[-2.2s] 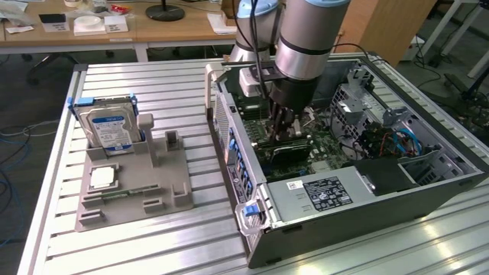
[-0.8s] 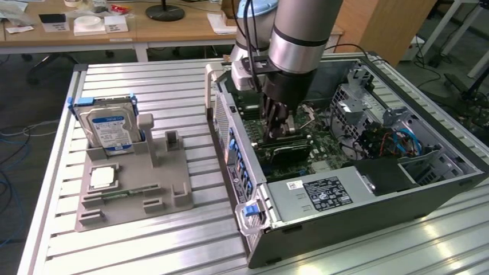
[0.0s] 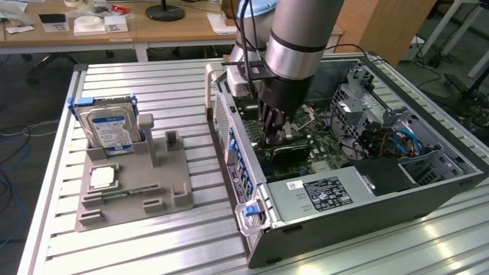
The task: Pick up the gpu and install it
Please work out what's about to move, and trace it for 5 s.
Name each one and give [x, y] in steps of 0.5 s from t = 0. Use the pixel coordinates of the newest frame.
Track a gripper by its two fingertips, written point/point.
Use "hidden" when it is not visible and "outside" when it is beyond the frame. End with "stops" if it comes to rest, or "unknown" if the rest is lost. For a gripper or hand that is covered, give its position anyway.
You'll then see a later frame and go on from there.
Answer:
gripper: [266, 146]/[266, 146] [261, 148]/[261, 149] [258, 151]/[258, 151] [255, 153]/[255, 154] [253, 154]/[253, 155] [252, 154]/[252, 154] [252, 155]/[252, 155] [253, 156]/[253, 156] [254, 156]/[254, 156] [259, 155]/[259, 155] [265, 154]/[265, 154]

